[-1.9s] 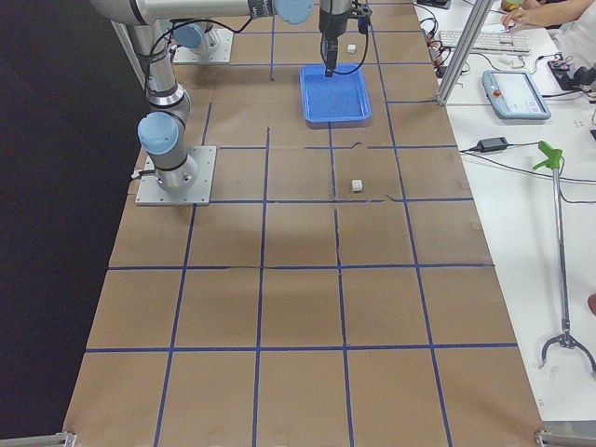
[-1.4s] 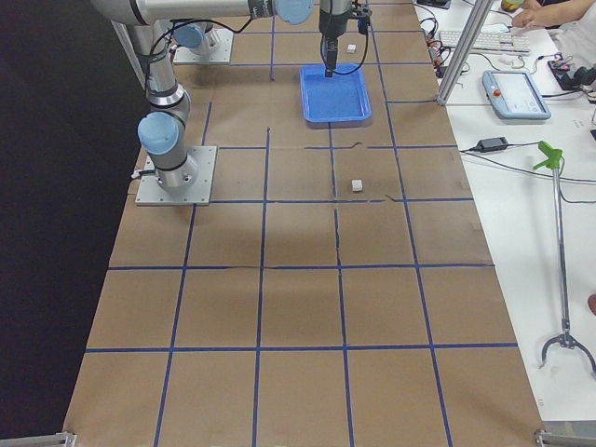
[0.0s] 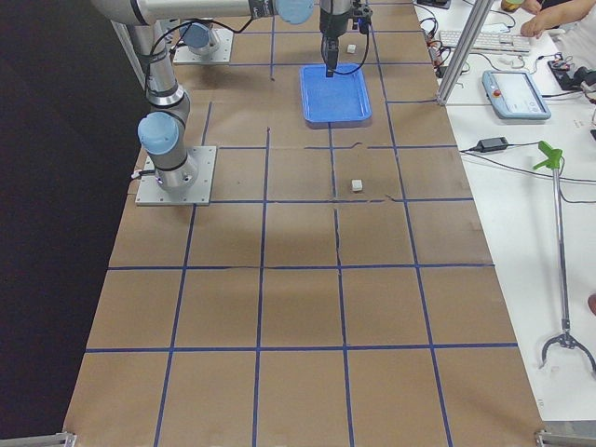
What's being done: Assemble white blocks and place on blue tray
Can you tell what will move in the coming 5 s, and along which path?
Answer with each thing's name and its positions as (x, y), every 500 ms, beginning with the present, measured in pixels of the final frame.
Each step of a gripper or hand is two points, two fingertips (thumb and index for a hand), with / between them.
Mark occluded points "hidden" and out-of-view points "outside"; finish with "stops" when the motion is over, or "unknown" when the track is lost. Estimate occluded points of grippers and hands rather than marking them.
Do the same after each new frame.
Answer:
white block: (351, 48) hidden hidden hidden hidden (335, 81) (333, 83) (330, 88) stops
robot's left gripper: (355, 22)/(356, 33) (354, 39)/(354, 50) (351, 45)/(351, 55) (352, 46)/(352, 52) (351, 47)/(350, 52) (341, 70)/(335, 73) (338, 85)/(330, 87) (335, 89)/(328, 90) (338, 83)/(321, 87) (337, 59)/(319, 65) (330, 22)/(318, 33)
robot's right gripper: (329, 57)/(329, 76) (326, 58)/(336, 76) (324, 71)/(347, 85) (328, 103)/(357, 109) (338, 134)/(367, 134) (349, 165)/(376, 164) (351, 181)/(376, 180) (346, 185)/(370, 184) (346, 185)/(366, 184) (352, 185)/(361, 184) (356, 179)/(365, 178)

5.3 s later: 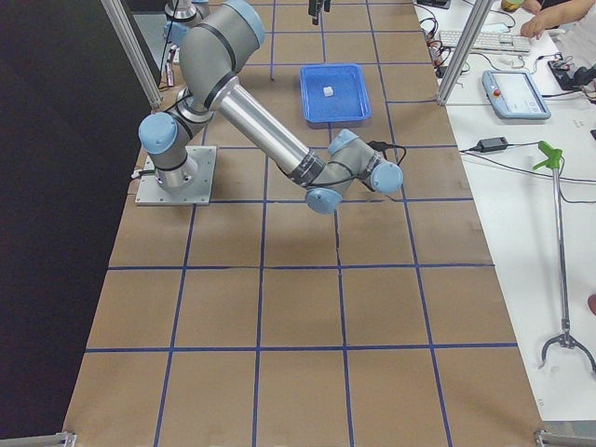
human hand on the right: (526, 27)/(521, 34) (526, 27)/(521, 34) (527, 23)/(521, 28) (528, 17)/(522, 19) (529, 11)/(522, 9) (528, 9)/(522, 8) (527, 10)/(522, 12) (526, 13)/(521, 18) (527, 21)/(521, 27) (527, 25)/(521, 32) (526, 26)/(521, 32)
robot's left gripper: (325, 10)/(316, 22) outside/(317, 11) outside/(317, 3) outside outside stops
robot's right gripper: (358, 167)/(368, 166) (351, 133)/(361, 131) (345, 103)/(354, 102) (338, 89)/(347, 88) (333, 92)/(341, 92) (329, 95)/(337, 95) (325, 96)/(333, 96) stops

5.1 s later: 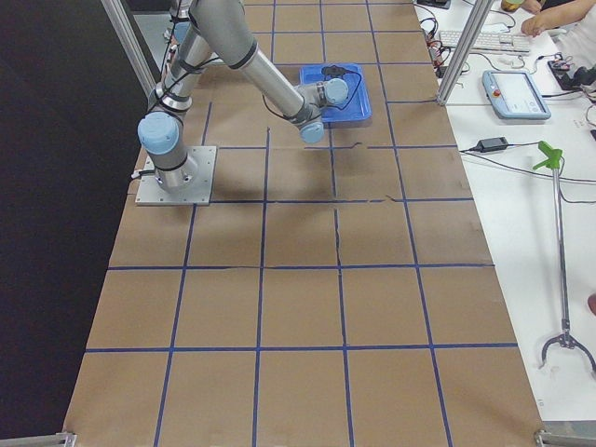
human hand on the left: (534, 12)/(522, 7) (534, 12)/(522, 7) (514, 12)/(503, 14) (499, 11)/(490, 19) (500, 12)/(490, 19) (501, 12)/(490, 19) (502, 13)/(490, 20) (504, 15)/(491, 20) stops
robot's right gripper: (324, 94)/(332, 95) (324, 94)/(333, 95) (323, 94)/(333, 95) (323, 93)/(337, 94) (330, 88)/(351, 91) (328, 93)/(349, 100) (321, 101)/(340, 114) (331, 96)/(349, 113) (333, 84)/(339, 105) (332, 58)/(330, 78) (331, 54)/(328, 72)

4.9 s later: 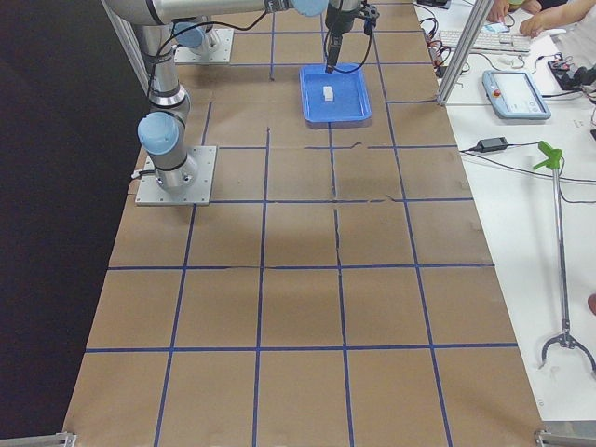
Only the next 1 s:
human hand on the left: (505, 16)/(492, 21) (522, 14)/(510, 13) (534, 12)/(522, 7)

